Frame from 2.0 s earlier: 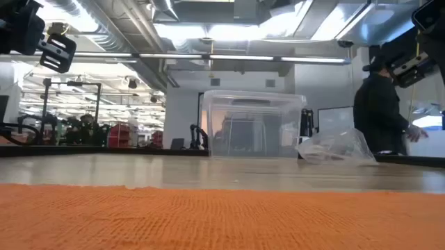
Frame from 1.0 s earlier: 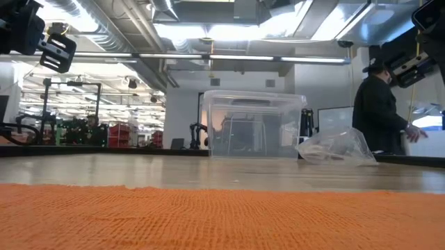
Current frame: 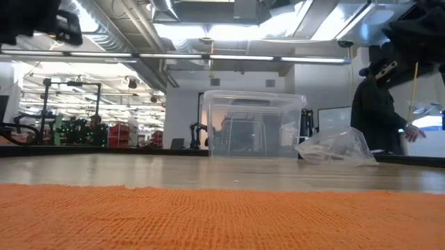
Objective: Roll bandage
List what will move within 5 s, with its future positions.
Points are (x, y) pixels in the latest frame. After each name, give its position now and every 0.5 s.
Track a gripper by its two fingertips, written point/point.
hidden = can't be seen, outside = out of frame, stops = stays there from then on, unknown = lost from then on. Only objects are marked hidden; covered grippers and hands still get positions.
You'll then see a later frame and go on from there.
orange bandage: (222, 219) (222, 219) (222, 219) (222, 219) (222, 219) (222, 219) (222, 219) (222, 219) (222, 219) (241, 194) (242, 190)
robot's left gripper: outside outside (132, 6)/(131, 2) (158, 26)/(157, 23) (160, 38)/(159, 35) (160, 37)/(158, 35) (160, 37)/(158, 35) (160, 39)/(158, 37) (171, 8)/(170, 4) outside (242, 41)/(242, 35)
robot's right gripper: (386, 30)/(381, 35) (347, 65)/(346, 68) (357, 11)/(354, 15) outside/(393, 5) outside outside outside outside outside (297, 33)/(295, 32) (270, 49)/(268, 48)

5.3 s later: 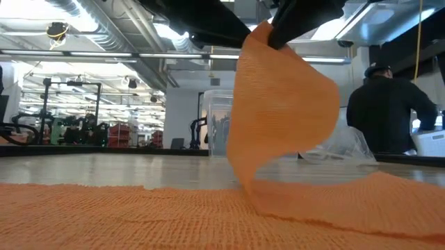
orange bandage: (240, 191) (239, 189) (238, 188) (218, 175) (193, 158) (168, 142) (171, 139) (166, 145) (147, 154) (115, 173) (113, 168)
robot's left gripper: (250, 45)/(250, 39) (250, 43)/(249, 37) (249, 44)/(247, 38) (246, 46)/(246, 46) (242, 24)/(242, 24) outside outside outside outside outside outside
robot's right gripper: (266, 48)/(264, 48) (258, 44)/(256, 44) (244, 35)/(242, 36) (244, 34)/(241, 36) (312, 25)/(303, 31) (322, 33)/(316, 42) (310, 23)/(299, 46) outside/(312, 6) outside outside outside

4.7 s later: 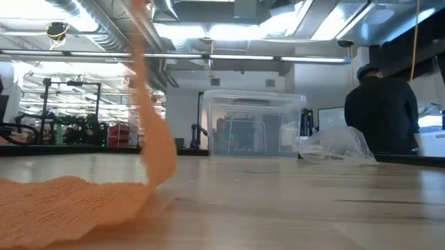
orange bandage: (94, 186) (126, 155) (121, 160) (110, 152) (132, 143) (168, 140) (189, 139) (190, 140) (189, 140) (191, 140) (174, 142)
robot's left gripper: outside outside outside outside outside outside outside outside outside outside (225, 1)/outside
robot's right gripper: outside outside outside outside outside outside outside outside outside (276, 1)/(276, 1) (262, 4)/(262, 4)

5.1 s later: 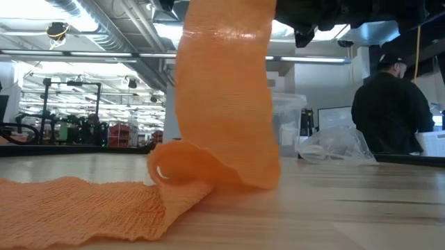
orange bandage: (170, 142) (176, 142) (164, 139) (137, 131) (119, 125) (140, 124) (161, 122) (189, 119) (227, 113) (266, 108) (304, 89)
robot's left gripper: (224, 1)/outside (221, 1)/(221, 1) outside outside outside outside outside outside outside outside outside
robot's right gripper: (260, 9)/(259, 9) (258, 5)/(257, 9) outside/(304, 7) (289, 26)/(283, 40) (288, 1)/(286, 16) (244, 33)/(246, 46) (239, 52)/(239, 65) (212, 64)/(220, 73) (215, 28)/(215, 29) outside outside

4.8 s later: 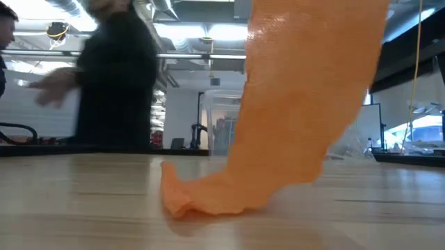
orange bandage: (289, 104) (328, 65) (339, 44) (308, 49) (288, 63) (282, 92) (280, 101) (270, 108) (277, 84) (276, 78) (278, 80)
robot's left gripper: outside outside outside outside outside (269, 49)/(269, 49) (269, 52)/(269, 52) (269, 55)/(269, 55) (268, 4)/(269, 4) (267, 10)/(268, 10) (267, 10)/(268, 10)
robot's right gripper: outside outside outside outside (240, 41)/(245, 46) (256, 58)/(260, 67) (261, 10)/(259, 36) (296, 16)/(290, 41) (353, 51)/(335, 65) (321, 88)/(310, 101) (316, 83)/(307, 93)

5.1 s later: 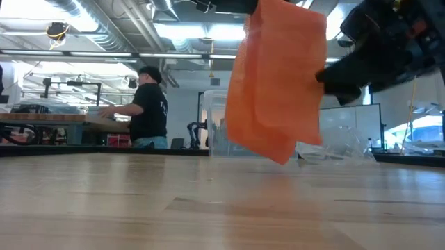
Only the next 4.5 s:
orange bandage: (278, 80) (272, 75) (286, 68) (296, 67) (288, 75) (284, 82) (285, 85) (292, 86) (304, 86) (316, 85)
robot's left gripper: (267, 10)/(268, 11) (262, 27)/(262, 27) (266, 25)/(266, 25) outside outside outside outside outside outside outside
robot's right gripper: (314, 77)/(305, 87) (314, 29)/(312, 31) outside (277, 27)/(277, 27) (316, 45)/(314, 54) (331, 19)/(319, 40) (302, 64)/(299, 74) (279, 67)/(278, 70) (295, 34)/(294, 35) outside

